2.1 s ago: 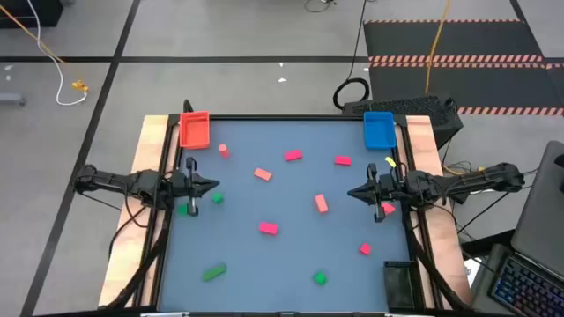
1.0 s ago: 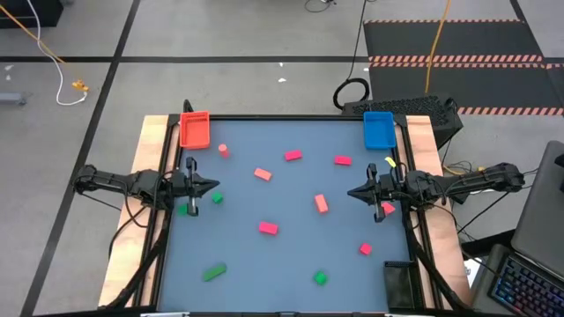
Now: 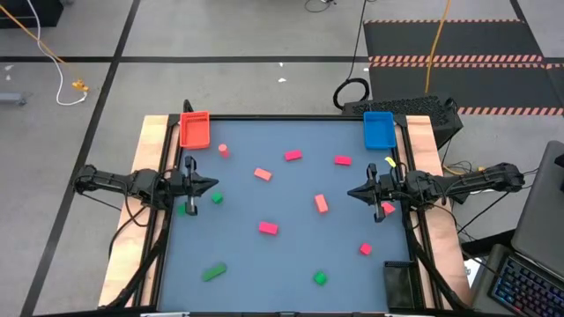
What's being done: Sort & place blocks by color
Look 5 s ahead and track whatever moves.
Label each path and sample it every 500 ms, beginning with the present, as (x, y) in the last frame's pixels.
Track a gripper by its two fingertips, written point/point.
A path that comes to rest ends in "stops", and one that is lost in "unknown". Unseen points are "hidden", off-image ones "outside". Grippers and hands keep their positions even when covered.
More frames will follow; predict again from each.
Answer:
robot's left gripper: (218, 182)/(218, 182) (218, 182)/(218, 182) (221, 183)/(221, 186) (219, 152)/(225, 166) (245, 148)/(250, 159) (254, 134)/(259, 143) (248, 117)/(254, 124) (248, 120)/(253, 127) (249, 118)/(254, 125) (250, 114)/(255, 122) (251, 113)/(255, 121)
robot's right gripper: (347, 195)/(347, 195) (348, 193)/(348, 193) (351, 177)/(351, 177) (349, 173)/(351, 166) (335, 162)/(340, 152) (317, 157)/(321, 147) (317, 135)/(322, 125) (330, 155)/(333, 146) (340, 165)/(343, 156) stops

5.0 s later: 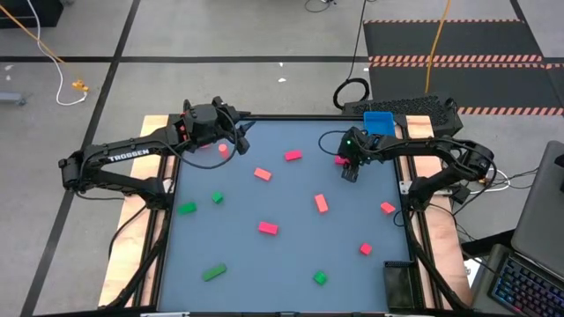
red rectangular block: (343, 160) (341, 161) (349, 136) hidden hidden (378, 142) stops
robot's left gripper: (251, 113)/(255, 121) (250, 113)/(255, 121) (251, 114)/(255, 122) (252, 116)/(257, 124) (252, 116)/(257, 124) (252, 116)/(257, 124) (252, 117)/(257, 124) (255, 126)/(259, 133) (253, 132)/(257, 140) (255, 139)/(258, 148) (253, 143)/(255, 151)
robot's right gripper: (342, 166)/(345, 158) (341, 163)/(343, 157) (367, 131)/(372, 127) (371, 134)/(381, 129) (348, 135)/(359, 128) (333, 169)/(339, 160) (317, 197)/(322, 187) (315, 204)/(323, 197) (312, 208)/(320, 201) (312, 207)/(321, 200) (314, 204)/(323, 197)

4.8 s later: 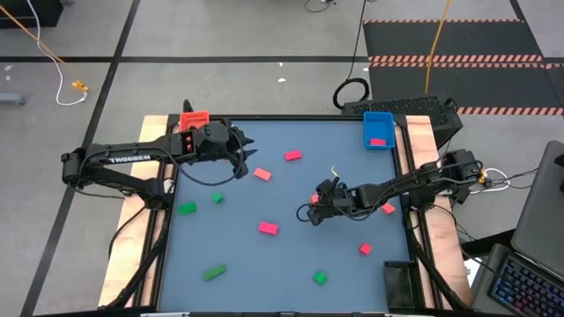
orange rectangular block: (319, 203) (320, 202) (320, 200) (320, 183) (324, 148) (318, 136) (294, 145) (287, 156) (286, 160) stops
robot's left gripper: (254, 142)/(257, 150) (251, 147)/(254, 155) (251, 147)/(254, 156) (248, 150)/(251, 159) (241, 156)/(243, 164) (250, 145)/(253, 152) (266, 140)/(267, 148) (272, 154)/(272, 166) (278, 150)/(278, 170) (283, 153)/(283, 174) (283, 156)/(284, 166)
robot's right gripper: (312, 205)/(321, 197) (316, 204)/(325, 196) (320, 206)/(328, 199) (313, 192)/(317, 187) (325, 147)/(330, 143) (321, 140)/(326, 135) (293, 149)/(294, 142) (285, 164)/(285, 157) stops

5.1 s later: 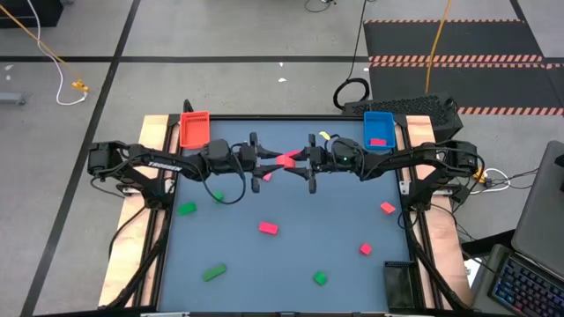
orange rectangular block: (285, 161) (267, 144) (223, 122) (193, 118) hidden hidden hidden hidden hidden hidden hidden
robot's left gripper: (283, 157)/(283, 164) (269, 140)/(271, 147) (219, 115)/(225, 119) (198, 117)/(205, 120) (195, 124)/(202, 127) (195, 124)/(210, 130) (193, 126)/(209, 133) (196, 126)/(209, 132) (204, 119)/(217, 125) (224, 126)/(233, 135) (226, 140)/(235, 151)
robot's right gripper: (284, 167)/(284, 159) (286, 171)/(288, 155) (299, 180)/(301, 165) stops

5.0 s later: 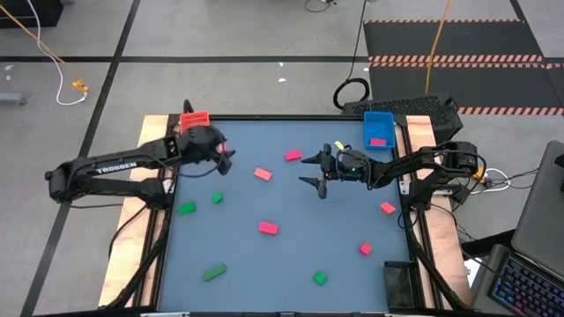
robot's left gripper: (226, 140)/(235, 151) (221, 139)/(231, 149) (216, 139)/(226, 148) (217, 141)/(227, 150) (217, 142)/(228, 151) (220, 145)/(230, 154) (222, 145)/(230, 152) (223, 145)/(228, 150) (206, 125)/(212, 130) (191, 124)/(199, 130) (198, 124)/(214, 135)

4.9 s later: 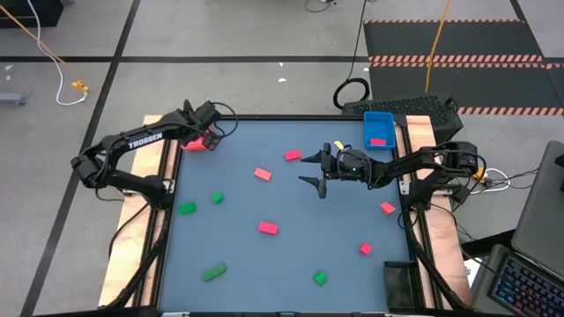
robot's left gripper: (191, 123)/(207, 135) (216, 129)/(227, 139) (210, 135)/(220, 142) (198, 136)/(208, 144) (195, 136)/(206, 143) (207, 125)/(218, 133) (238, 135)/(246, 145) (250, 154)/(255, 166) (247, 167)/(251, 179) (255, 167)/(258, 179) (254, 161)/(257, 173)
robot's right gripper: (298, 176)/(300, 161) (297, 176)/(300, 160) (297, 176)/(300, 160) (297, 175)/(300, 161) (297, 175)/(300, 161) (297, 174)/(300, 161) (297, 169)/(302, 157) (299, 162)/(305, 151) (296, 170)/(300, 157) (291, 174)/(294, 158) (296, 159)/(299, 145)

